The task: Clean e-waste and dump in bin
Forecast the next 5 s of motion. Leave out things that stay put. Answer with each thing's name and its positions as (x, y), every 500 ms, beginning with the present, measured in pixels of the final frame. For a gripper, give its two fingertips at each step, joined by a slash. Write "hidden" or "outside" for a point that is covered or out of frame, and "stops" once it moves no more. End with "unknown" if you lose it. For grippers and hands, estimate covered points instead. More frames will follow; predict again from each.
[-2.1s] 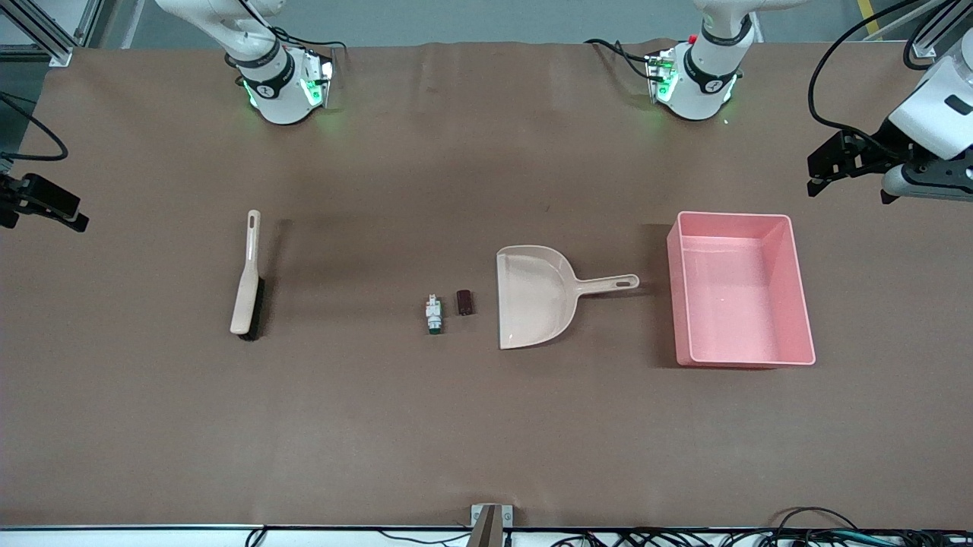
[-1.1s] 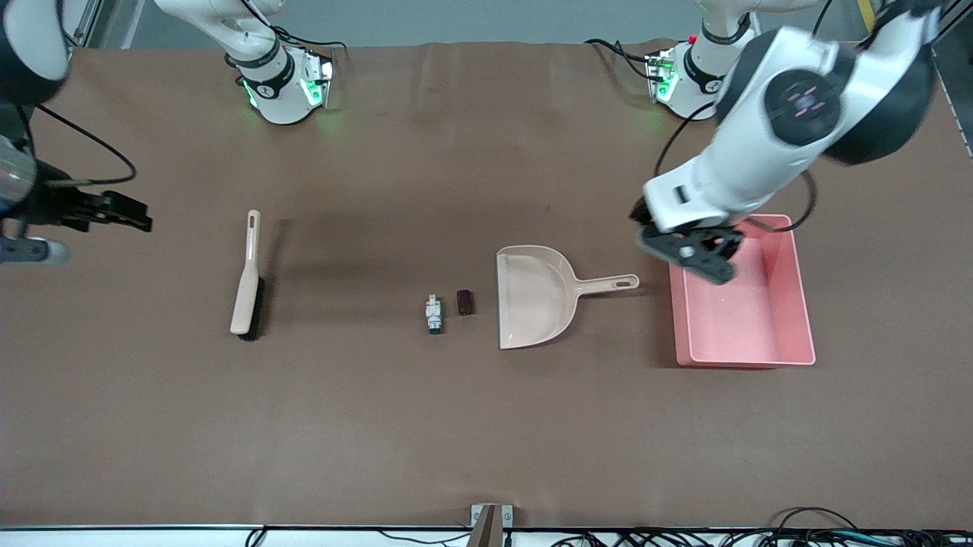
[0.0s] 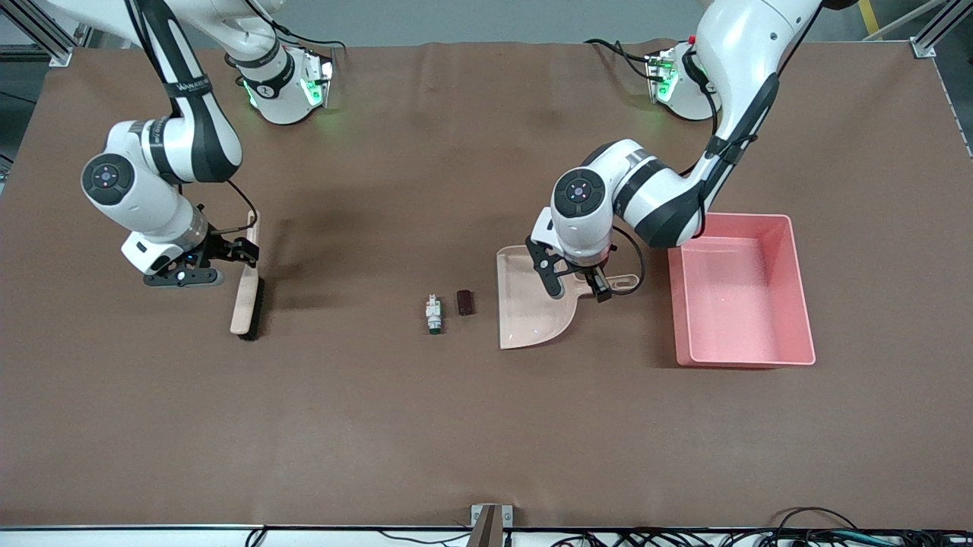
beige hand brush: (248, 280) (248, 280) (248, 280) (277, 279) (325, 278) (371, 278) (406, 285) (437, 281) (460, 279) (478, 275) (477, 269)
small white push-button switch: (433, 315) (433, 315) (433, 315) (433, 315) (433, 315) (433, 315) (435, 314) (453, 313) (476, 309) (496, 307) (512, 308)
dark cylindrical capacitor: (465, 302) (465, 302) (465, 302) (465, 302) (465, 302) (465, 302) (465, 302) (466, 302) (490, 300) (515, 294) (552, 292)
robot's left gripper: (579, 261)/(595, 294) (582, 269)/(592, 299) (579, 275)/(587, 300) (581, 282)/(585, 297) stops
robot's right gripper: (208, 266)/(251, 263) (225, 286)/(265, 283) (241, 284)/(261, 284) (246, 288)/(264, 287) (305, 285)/(323, 285) (367, 282)/(384, 282) (400, 291)/(417, 291) (431, 286)/(448, 284) (453, 282)/(470, 280) (471, 279)/(488, 275) (487, 267)/(504, 262)

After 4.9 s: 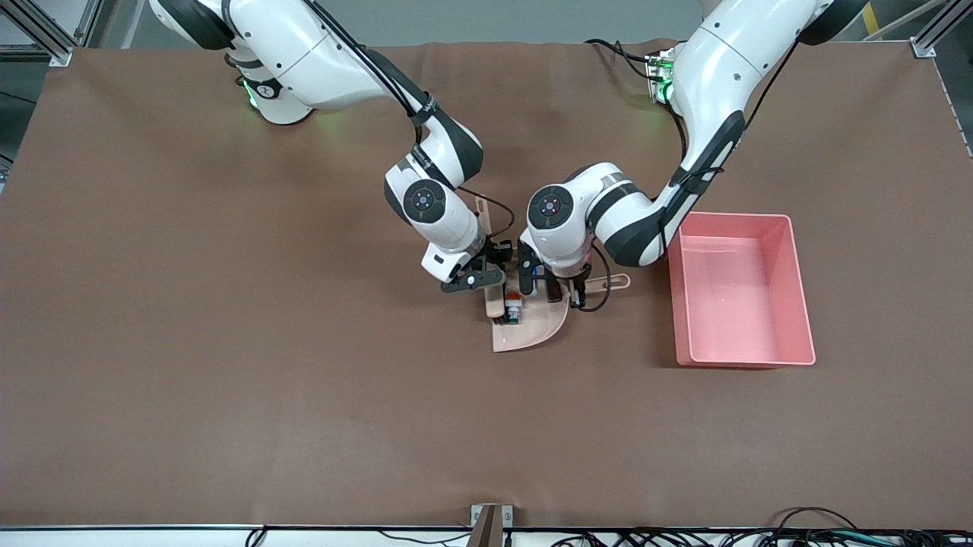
beige hand brush: (493, 266) (426, 280) (360, 295) (312, 300) (276, 298) (242, 296) stops
beige dustpan: (540, 296) (538, 303) (536, 309) (598, 314) (704, 318) (805, 322) (812, 318) (815, 311) (818, 299) (810, 298) (800, 300)
small white push-button switch: (512, 307) (512, 311) (512, 316) (576, 320) (683, 323) (785, 327) (793, 323) (796, 317) (794, 306) (776, 307) (717, 326)
dark cylindrical capacitor: (553, 290) (550, 297) (546, 304) (608, 308) (715, 310) (817, 311) (825, 308) (826, 304) (816, 294) (792, 295) (724, 309)
robot's left gripper: (576, 284)/(577, 298) (577, 285)/(578, 299) (571, 297)/(573, 310) (605, 316)/(607, 331) (735, 314)/(741, 331) (859, 306)/(866, 323) (869, 303)/(875, 320) (868, 300)/(874, 317) (872, 285)/(875, 302) (862, 290)/(864, 306) (843, 289)/(845, 305)
robot's right gripper: (485, 268)/(502, 265) (474, 277)/(491, 273) (375, 305)/(393, 301) (270, 302)/(290, 301) (234, 294)/(252, 295) (236, 298)/(253, 299) (218, 305)/(249, 306) (147, 302)/(195, 303) (69, 227)/(130, 229) (48, 210)/(110, 211) (50, 210)/(110, 211)

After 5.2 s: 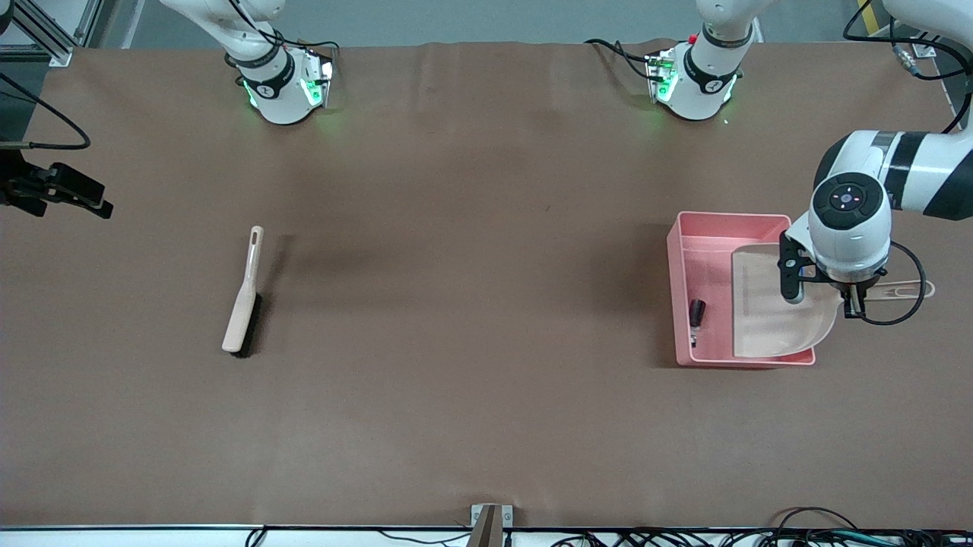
beige dustpan: (798, 299) (819, 311) (743, 327) (624, 312) (572, 300) (549, 290) stops
robot's left gripper: (851, 289)/(853, 306) (883, 299)/(885, 316) (798, 310)/(802, 327) (661, 295)/(665, 310) (603, 286)/(604, 300) (588, 282)/(588, 296) (585, 280)/(585, 294) (583, 273)/(587, 296) (597, 271)/(616, 310) (670, 264)/(722, 294) (769, 224)/(838, 230)
robot's right gripper: (47, 211)/(108, 213) (42, 211)/(103, 213) (39, 211)/(100, 214) (36, 211)/(98, 214) (27, 211)/(91, 213) stops

